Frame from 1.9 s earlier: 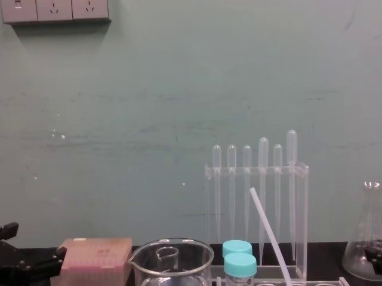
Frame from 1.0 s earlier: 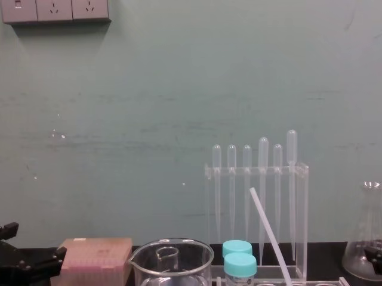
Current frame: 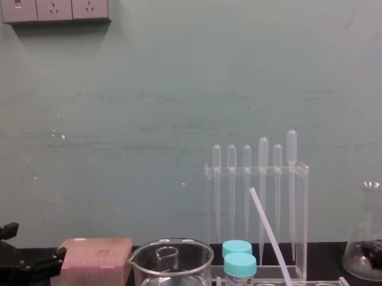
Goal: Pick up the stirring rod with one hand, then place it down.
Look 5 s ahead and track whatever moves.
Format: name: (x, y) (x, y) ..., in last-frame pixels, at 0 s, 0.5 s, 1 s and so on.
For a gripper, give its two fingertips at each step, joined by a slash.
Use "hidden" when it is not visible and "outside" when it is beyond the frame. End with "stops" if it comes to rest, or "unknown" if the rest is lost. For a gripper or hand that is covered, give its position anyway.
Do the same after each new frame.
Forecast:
white stirring rod: (283, 267) (283, 267) (283, 267) (283, 267) (283, 267) (284, 267) (286, 263) (285, 245) (296, 205) (303, 119) (311, 100)
right black gripper: (365, 248)/(381, 234) (321, 241)/(345, 229) (276, 234)/(308, 225) (239, 230)/(276, 223) (242, 228)/(274, 222) (250, 227)/(268, 224) (257, 222)/(262, 220) (260, 203)/(265, 201) (276, 163)/(283, 160) (287, 77)/(294, 74) (295, 57)/(302, 56)

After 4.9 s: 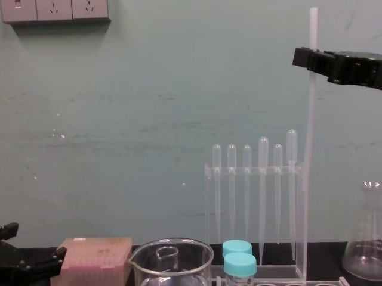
white stirring rod: (311, 99) (309, 103) (306, 106) (303, 109) (301, 112) (302, 113) (302, 114) (302, 115) (302, 118) (301, 120) (300, 123)
right black gripper: (296, 57)/(303, 55) (293, 61)/(300, 60) (290, 64)/(297, 63) (288, 67)/(294, 66) (285, 69)/(292, 68) (286, 70)/(292, 69) (286, 71)/(293, 70) (285, 73)/(293, 72) (284, 75)/(292, 74) (284, 78)/(291, 76) (283, 81)/(290, 80)

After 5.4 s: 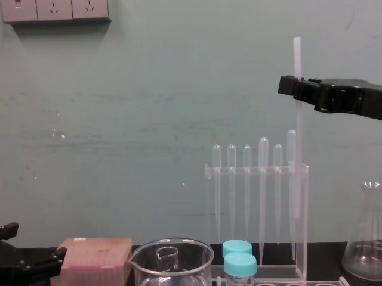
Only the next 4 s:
white stirring rod: (299, 127) (299, 180) (296, 204) (293, 227) (293, 248) (295, 257) (282, 262) (278, 267) (278, 268)
right black gripper: (282, 85)/(289, 83) (280, 138)/(287, 135) (277, 162)/(284, 158) (273, 185)/(281, 181) (273, 208)/(279, 204) (273, 217)/(279, 213) (266, 219)/(281, 211) (258, 223)/(286, 208) (332, 240)/(350, 225)

